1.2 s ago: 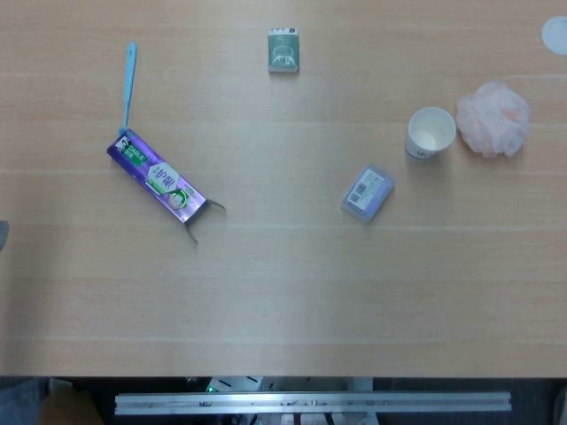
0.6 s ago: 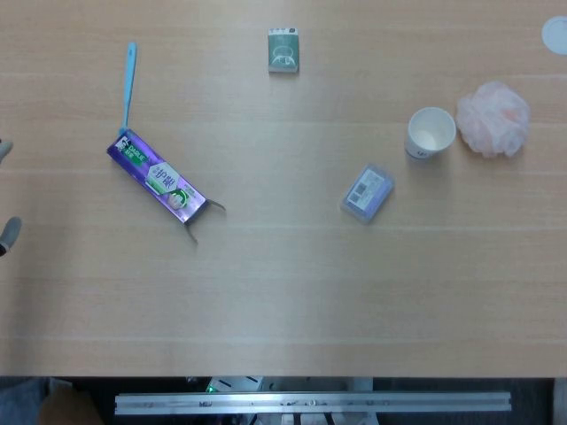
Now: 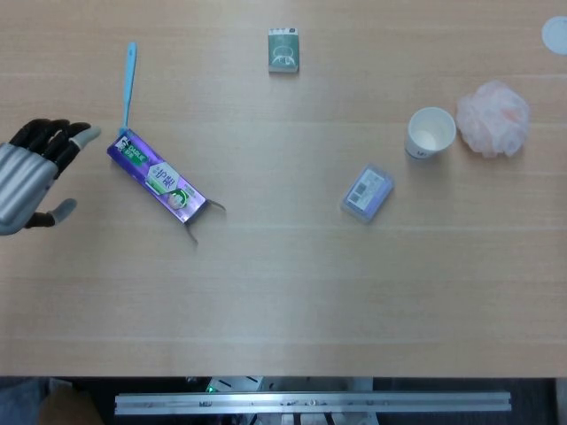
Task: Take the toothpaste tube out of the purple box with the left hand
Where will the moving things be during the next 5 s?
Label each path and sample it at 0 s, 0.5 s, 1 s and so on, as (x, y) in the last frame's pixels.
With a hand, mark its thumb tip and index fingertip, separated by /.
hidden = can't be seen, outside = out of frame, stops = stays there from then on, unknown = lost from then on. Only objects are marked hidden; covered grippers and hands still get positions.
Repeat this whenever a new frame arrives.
purple toothpaste box: (159, 176) (159, 176) (159, 176) (159, 177) (160, 175) (163, 166) (162, 151) (164, 134) (166, 148) (160, 174) (148, 196)
purple toothpaste tube with white cap: hidden hidden hidden hidden hidden hidden hidden (258, 193) (296, 207) stops
left robot hand: (73, 203)/(97, 131) (121, 202)/(171, 153) (127, 198)/(181, 159) (125, 188)/(173, 152) (136, 185)/(170, 158) (144, 178)/(168, 154) (149, 170)/(175, 147) (153, 155)/(179, 132) (144, 162)/(170, 137) (130, 184)/(156, 143) (117, 207)/(143, 143)

